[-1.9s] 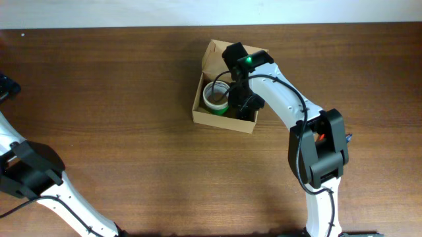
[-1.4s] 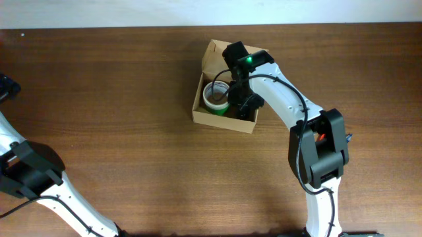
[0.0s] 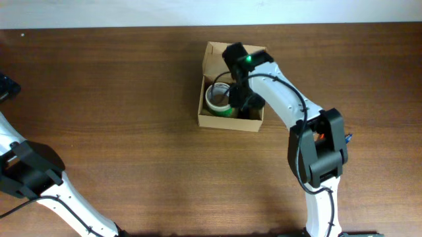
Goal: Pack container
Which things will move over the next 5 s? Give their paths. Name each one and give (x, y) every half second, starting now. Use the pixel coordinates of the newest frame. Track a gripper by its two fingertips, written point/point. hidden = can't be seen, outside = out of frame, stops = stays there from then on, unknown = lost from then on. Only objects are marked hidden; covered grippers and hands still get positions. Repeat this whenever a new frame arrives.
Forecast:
orange utility knife: (320, 151) hidden (320, 151) (320, 151) (320, 151) (320, 151) (320, 151) (320, 151) (319, 151) (319, 150) (320, 134)
robot's right gripper: (239, 104)/(253, 105) (251, 85)/(256, 85) (279, 80)/(286, 78) (317, 110)/(328, 111) (309, 141)/(321, 147) (311, 139)/(325, 148) (312, 137)/(327, 146) (311, 138)/(326, 148) (311, 146)/(326, 156) (316, 148)/(321, 151) (315, 143)/(316, 144)

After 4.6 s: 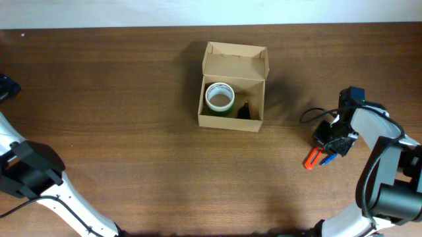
orange utility knife: (319, 149) (320, 130) (322, 86) (287, 73) (247, 89) (238, 103) (231, 112) (226, 120) (223, 122) stops
robot's right gripper: (317, 148)/(320, 150) (314, 138)/(315, 139) (331, 79)/(333, 79) (274, 69)/(275, 68) (239, 89)/(240, 88) (235, 104)/(236, 102) (229, 112)/(229, 110) (228, 124)/(229, 112) (228, 125)/(229, 109) (224, 102)/(227, 84) (265, 66)/(278, 60)

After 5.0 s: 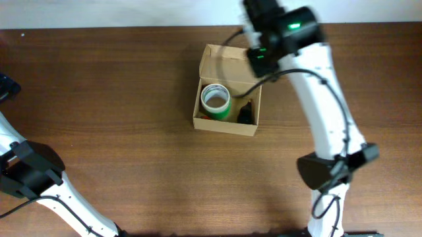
blue pen: hidden (338, 152) (338, 152) (338, 152) (338, 152) (338, 152) (338, 152) (338, 152) (338, 138) (324, 115) (288, 106)
robot's right gripper: (265, 66)/(278, 60) (334, 69)/(350, 73) (345, 104)/(358, 108) (347, 133)/(369, 147) (330, 147)/(338, 157) (329, 149)/(338, 161) (339, 148)/(349, 160) (339, 152)/(341, 154) (336, 145)/(337, 145) (342, 93)/(342, 93) (272, 81)/(272, 81)

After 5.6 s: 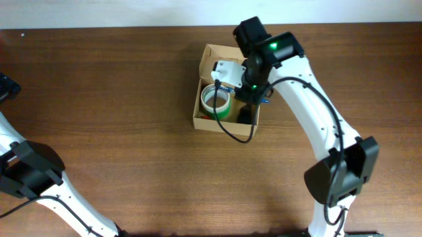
blue pen: (244, 95) (231, 109) (226, 117) (221, 121) stops
robot's left gripper: outside/(12, 101) outside/(12, 101) outside/(12, 101) outside/(12, 101) outside/(12, 101) outside/(12, 101) (8, 96)/(22, 80) (107, 48)/(107, 48) (127, 62)/(140, 55) (147, 59)/(147, 59) (183, 68)/(183, 68)
robot's right gripper: (241, 95)/(241, 94) (227, 108)/(227, 108) (221, 117)/(221, 117) (221, 122)/(221, 117) (214, 106)/(215, 92) (214, 22)/(214, 22) (307, 37)/(307, 37) (281, 68)/(281, 68) (263, 70)/(263, 70) (260, 69)/(260, 69) (267, 69)/(267, 69)

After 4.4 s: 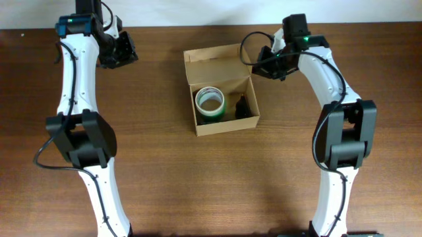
cardboard box with hinged lid: (222, 90) (222, 90) (223, 90) (224, 90) (224, 90) (222, 85) (221, 83) (221, 85) (222, 88) (223, 95) (225, 101)
robot's left gripper: (139, 59)/(140, 59) (177, 67)/(177, 67) (190, 71)/(190, 71) (192, 75)/(192, 75) (196, 76)/(196, 76) (199, 67)/(199, 67) (200, 50)/(200, 50) (205, 43)/(205, 43) (214, 39)/(214, 39) (213, 55)/(213, 55) (218, 67)/(218, 67)
robot's right gripper: (254, 69)/(254, 69) (267, 69)/(267, 69) (264, 77)/(264, 77) (260, 73)/(260, 73) (246, 71)/(246, 71) (243, 60)/(243, 60) (242, 54)/(242, 54) (244, 41)/(244, 41) (246, 35)/(246, 35) (251, 51)/(251, 51) (247, 59)/(247, 59)

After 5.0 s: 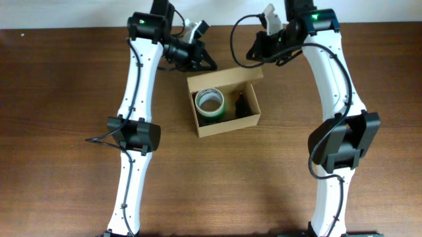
robot's left gripper: (218, 67)/(218, 67) (229, 81)/(229, 81) (215, 79)/(215, 79) (203, 68)/(203, 68) (183, 59)/(183, 59) (174, 90)/(174, 90) (189, 102)/(189, 102) (194, 112)/(194, 112) (194, 118)/(194, 118) (184, 116)/(184, 116) (148, 87)/(148, 87)
robot's right gripper: (247, 59)/(247, 59) (249, 80)/(249, 80) (255, 86)/(255, 86) (258, 87)/(258, 87) (262, 80)/(262, 80) (254, 82)/(254, 82) (253, 98)/(253, 98) (257, 105)/(257, 105) (256, 109)/(256, 109) (256, 99)/(256, 99) (273, 96)/(273, 96)

